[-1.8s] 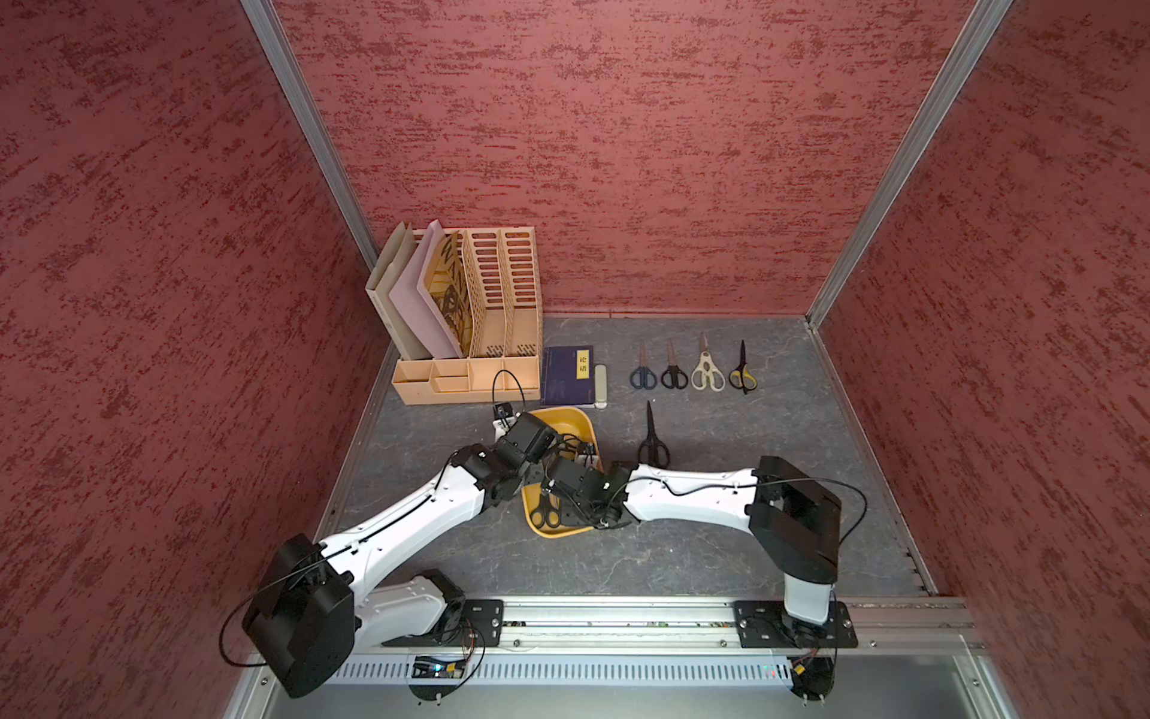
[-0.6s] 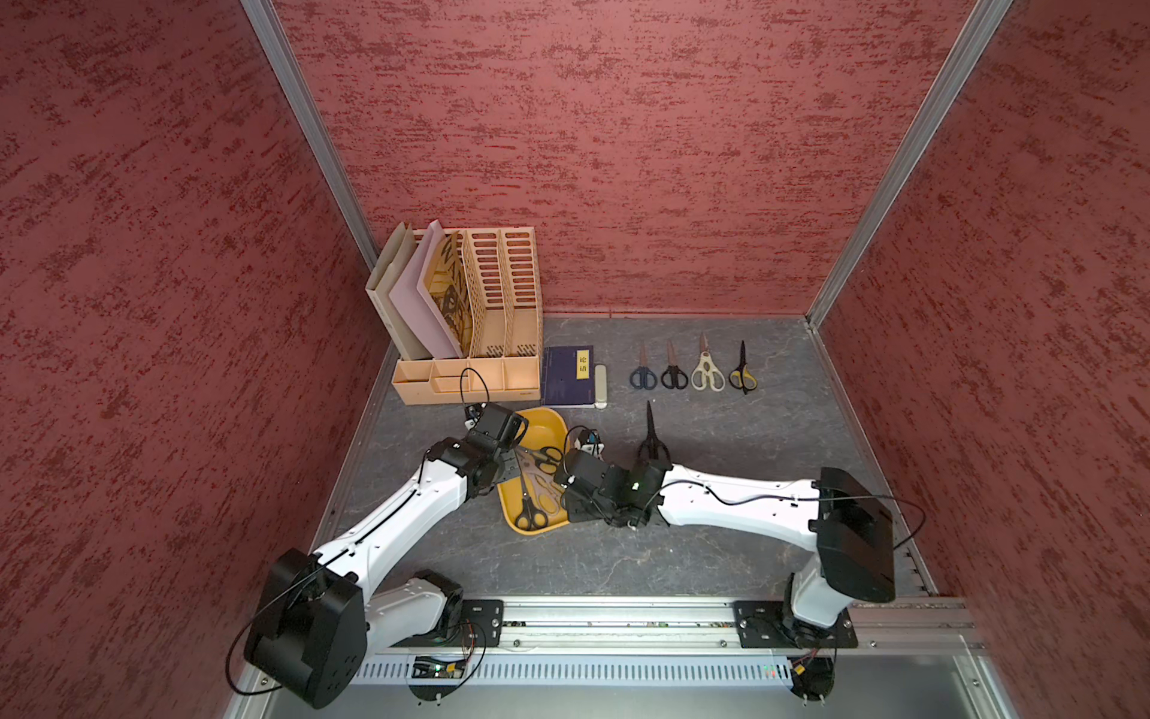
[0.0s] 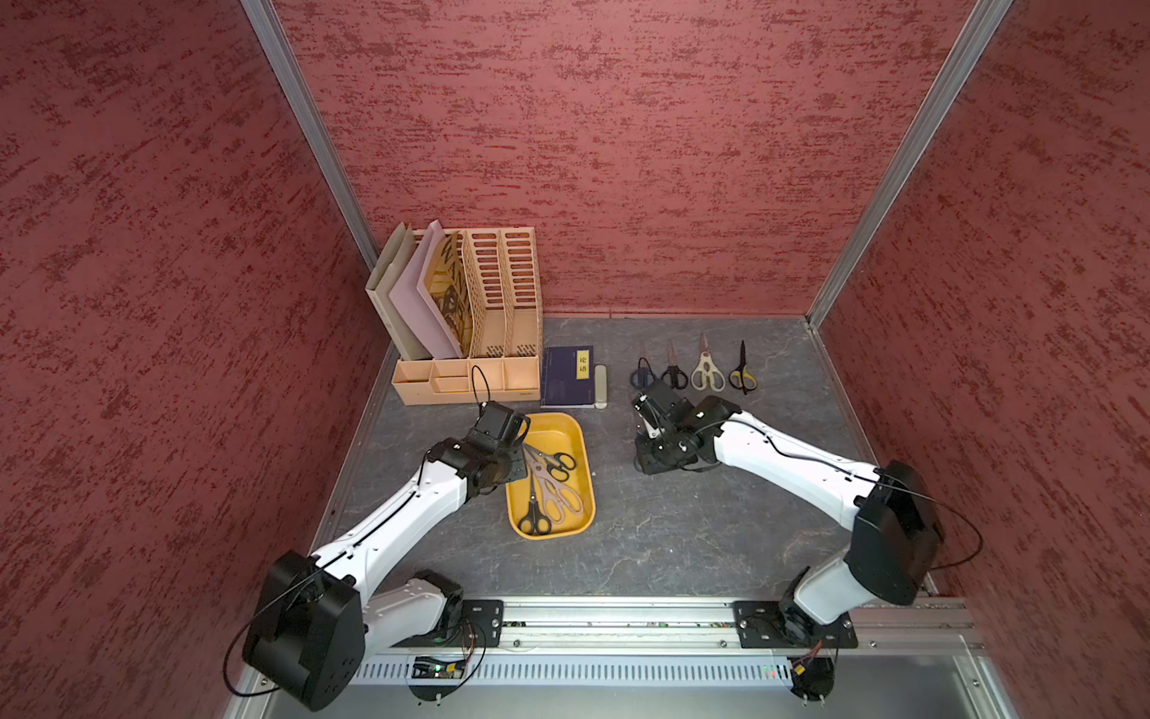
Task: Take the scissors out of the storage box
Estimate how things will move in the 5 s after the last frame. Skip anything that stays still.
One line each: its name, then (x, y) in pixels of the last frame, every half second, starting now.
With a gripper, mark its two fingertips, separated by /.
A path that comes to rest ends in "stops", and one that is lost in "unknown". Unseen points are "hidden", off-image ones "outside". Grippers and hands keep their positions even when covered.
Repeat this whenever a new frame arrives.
pink scissors: (552, 485) (562, 486) (570, 487) (569, 489) (566, 491) (564, 491) hidden hidden hidden hidden (591, 428)
small black scissors: (555, 462) (565, 462) (573, 462) (572, 464) (570, 466) (568, 467) hidden hidden hidden hidden (560, 494)
robot's right gripper: (645, 462)/(653, 460) (684, 464)/(691, 463) (690, 464)/(698, 463) (687, 458)/(701, 456) (613, 453)/(628, 451) (552, 510)/(566, 507) (546, 500)/(554, 499) (545, 505)/(548, 504) (542, 499)/(544, 499) (540, 491)/(543, 491) (581, 461)/(583, 461)

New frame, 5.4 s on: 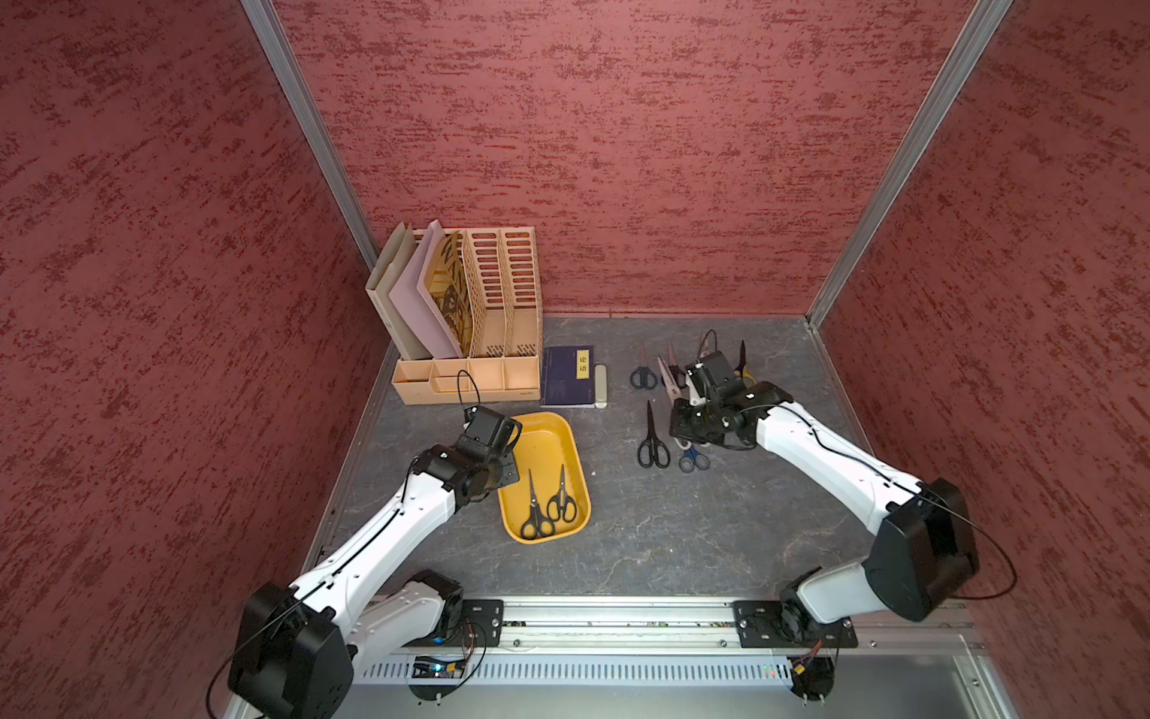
pink scissors: (679, 395) (724, 444) stops
robot's right gripper: (671, 430)/(673, 430) (712, 457)/(714, 458) (716, 459)/(718, 459) (706, 437)/(718, 442) (590, 471)/(603, 472) (554, 490)/(566, 490) (547, 494)/(554, 495) (546, 494)/(548, 494) (544, 485)/(545, 485) (547, 469)/(549, 470) (666, 437)/(668, 438)

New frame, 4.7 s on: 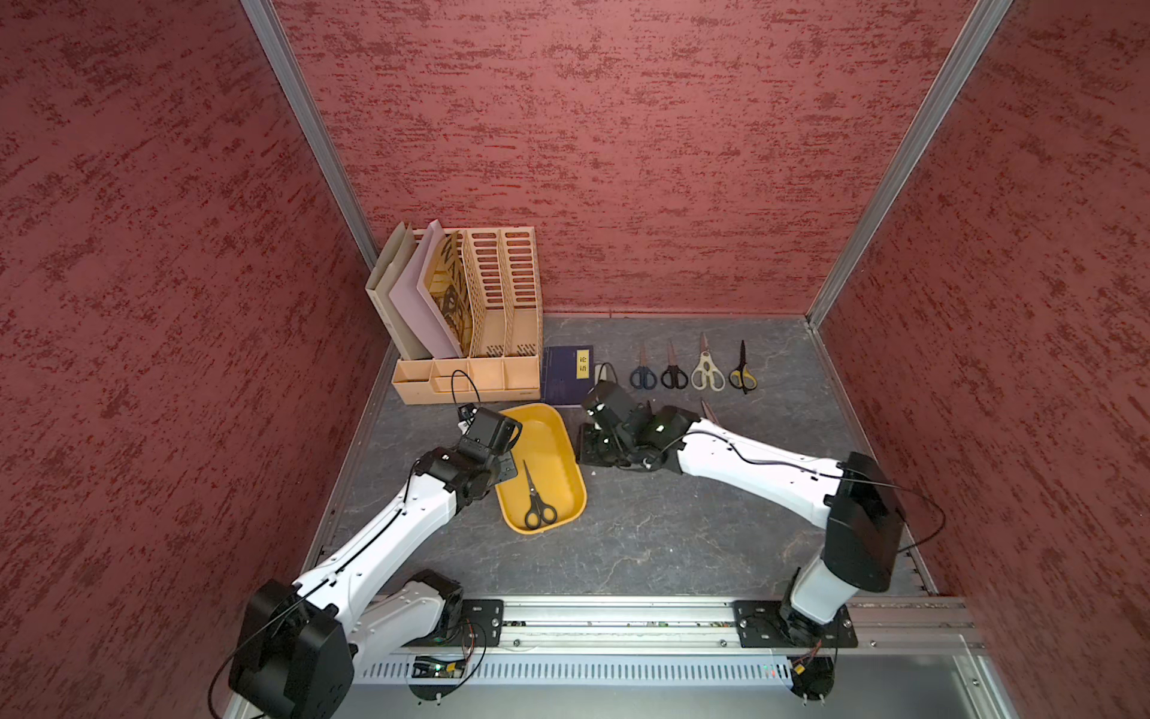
yellow storage box: (539, 467) (541, 467) (542, 467) (543, 467) (541, 469) (559, 478) (565, 485) stops
black-handled scissors: (537, 502) (539, 502) (540, 502) (541, 502) (539, 503) (564, 505) (559, 492) (553, 492) stops
robot's left gripper: (491, 463)/(495, 462) (493, 462)/(497, 461) (495, 462)/(499, 461) (495, 462)/(499, 460) (493, 465)/(497, 464) (514, 477)/(517, 476) (526, 485)/(529, 483) (521, 486)/(524, 485) (517, 482)/(521, 481) stops
robot's right gripper: (578, 450)/(580, 450) (712, 438)/(713, 438) (747, 440)/(748, 441) (751, 441)/(752, 441) (748, 431)/(762, 434) (653, 437)/(665, 437) (621, 439)/(633, 438) (575, 479)/(587, 475) (557, 505)/(569, 500) (562, 495)/(573, 492) (559, 493)/(570, 491)

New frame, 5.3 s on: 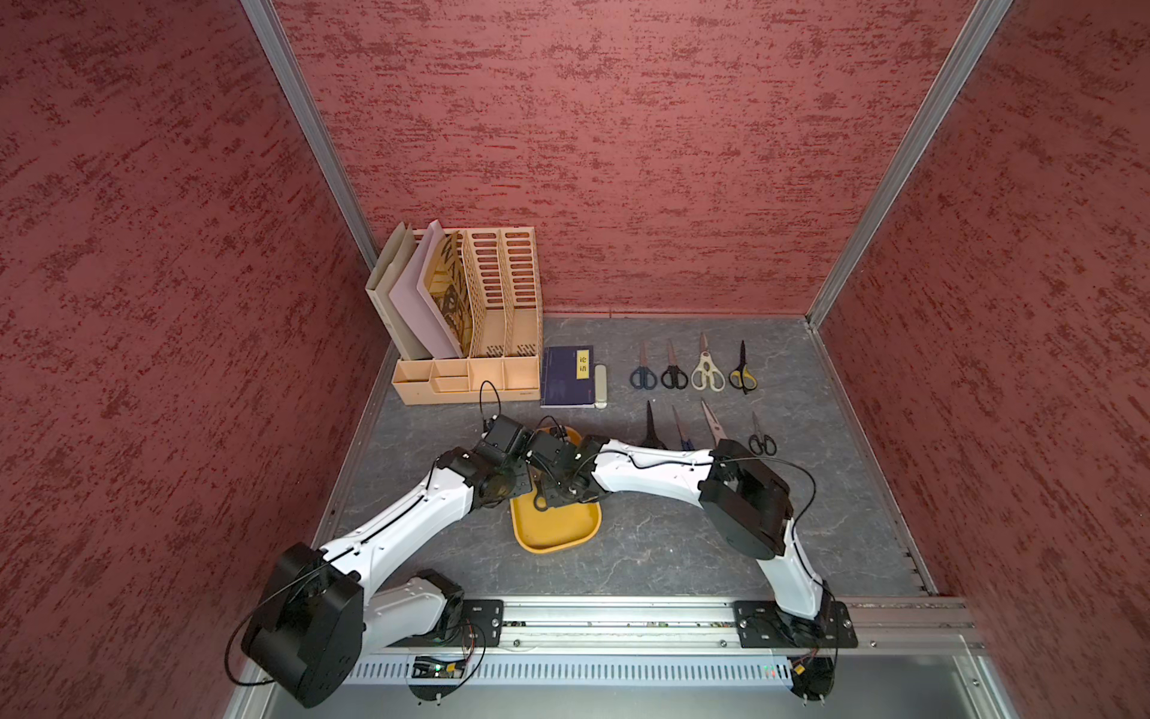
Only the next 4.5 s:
yellow storage box: (555, 487) (549, 486) (536, 478) (526, 472) stops
black-handled scissors: (548, 489) (545, 486) (547, 467) (577, 467) (620, 482) (606, 469) stops
robot's left gripper: (511, 481)/(515, 481) (508, 481)/(511, 480) (488, 474)/(491, 473) (464, 473)/(487, 462) (453, 448)/(495, 428) (453, 455)/(496, 434) (456, 450)/(499, 437) (447, 422)/(490, 414) (448, 404)/(491, 400) (449, 402)/(492, 399)
robot's right gripper: (558, 493)/(569, 491) (559, 492)/(561, 491) (562, 474)/(564, 473) (612, 468)/(614, 468) (637, 492)/(640, 492) (623, 483)/(625, 483) (621, 458)/(642, 459) (736, 429)/(758, 430) (730, 411)/(772, 412) (727, 405)/(768, 404)

